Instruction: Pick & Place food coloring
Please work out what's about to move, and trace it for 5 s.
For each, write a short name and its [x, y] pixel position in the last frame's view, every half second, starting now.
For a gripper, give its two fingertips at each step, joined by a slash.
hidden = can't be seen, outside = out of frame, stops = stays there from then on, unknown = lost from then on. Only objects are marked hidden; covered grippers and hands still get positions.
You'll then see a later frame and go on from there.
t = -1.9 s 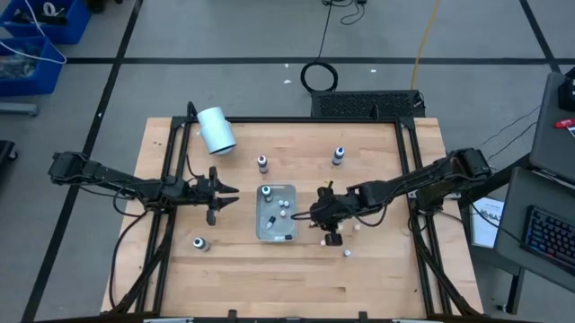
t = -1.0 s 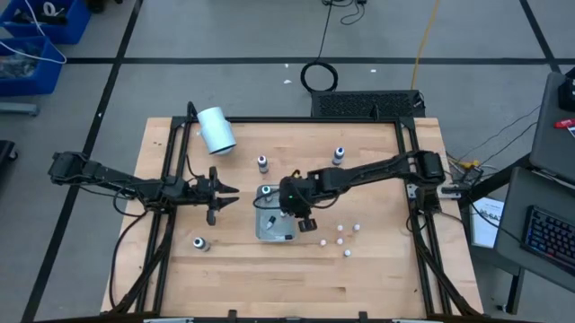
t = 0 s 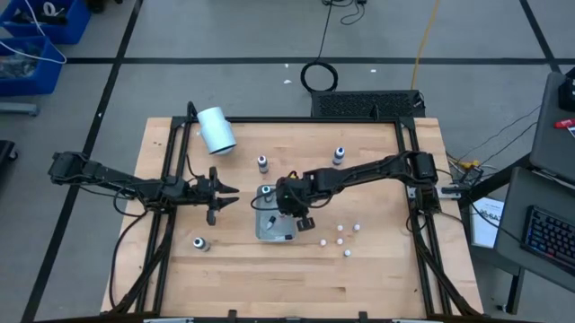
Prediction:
robot's right gripper: [288, 212]/[287, 210] [289, 215]/[289, 212] [290, 215]/[289, 212] [289, 220]/[287, 213] [308, 219]/[307, 212] [337, 224]/[338, 216] [340, 228]/[341, 221] [340, 229]/[341, 222] [340, 230]/[341, 224] [342, 229]/[343, 227] [318, 213]/[318, 211]

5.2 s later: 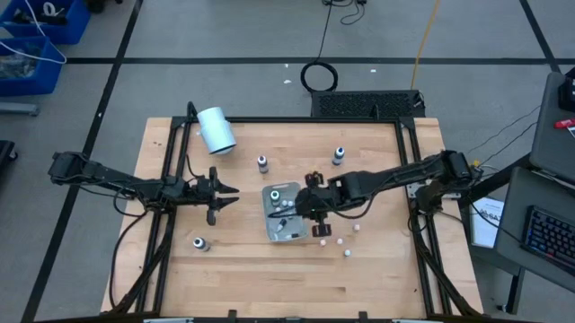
robot's right gripper: [304, 210]/[304, 207] [296, 216]/[296, 214] [295, 223]/[294, 221] [296, 224]/[295, 222] [296, 222]/[295, 220] [297, 225]/[295, 219] [324, 213]/[325, 207] [357, 218]/[360, 213] [357, 225]/[360, 220] stops

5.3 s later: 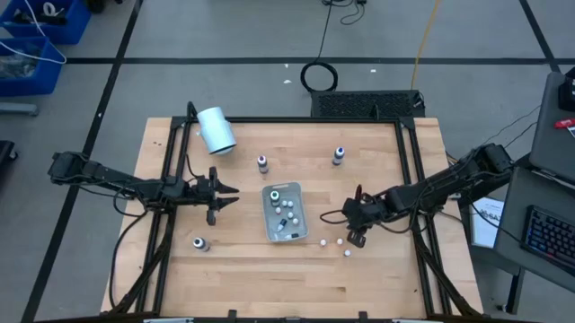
small white cap: hidden [308, 194] hidden hidden hidden hidden hidden hidden [293, 210] stops
robot's right gripper: [347, 227]/[348, 225] [317, 197]/[318, 195] [298, 203]/[297, 201] [294, 208]/[294, 206] [295, 209]/[294, 207] [295, 211]/[294, 209] [293, 213]/[292, 207] [295, 211]/[294, 204] [332, 230]/[334, 222] [347, 248]/[352, 241] [349, 253]/[354, 246]

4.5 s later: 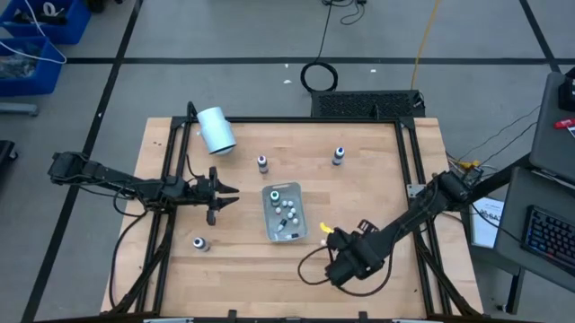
robot's right gripper: [347, 248]/[352, 241] [349, 253]/[354, 246] [345, 253]/[349, 247] [347, 253]/[350, 248] [346, 254]/[348, 251] [326, 248]/[327, 246] [304, 199]/[304, 197] [295, 193]/[295, 191] [293, 199]/[293, 197] stops

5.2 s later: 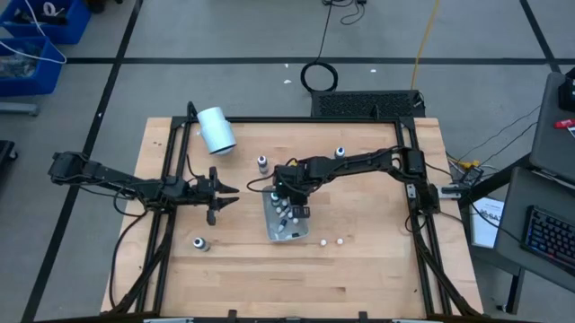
robot's right gripper: [293, 201]/[292, 197] [291, 199]/[291, 195] [329, 225]/[330, 220] [340, 240]/[342, 232] [337, 245]/[339, 238] [338, 243]/[339, 240] [333, 236]/[333, 234] [305, 205]/[305, 203] [299, 204]/[299, 202] stops

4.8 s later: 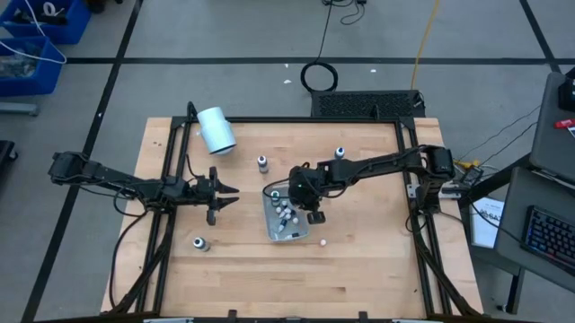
robot's right gripper: [298, 207]/[297, 205] [298, 205]/[298, 203] [299, 208]/[299, 206] [299, 211]/[297, 202] [312, 227]/[310, 217] [323, 242]/[323, 232] [323, 250]/[323, 241] [322, 246]/[322, 239] [319, 247]/[319, 241] [322, 245]/[322, 241] [318, 242]/[317, 240]

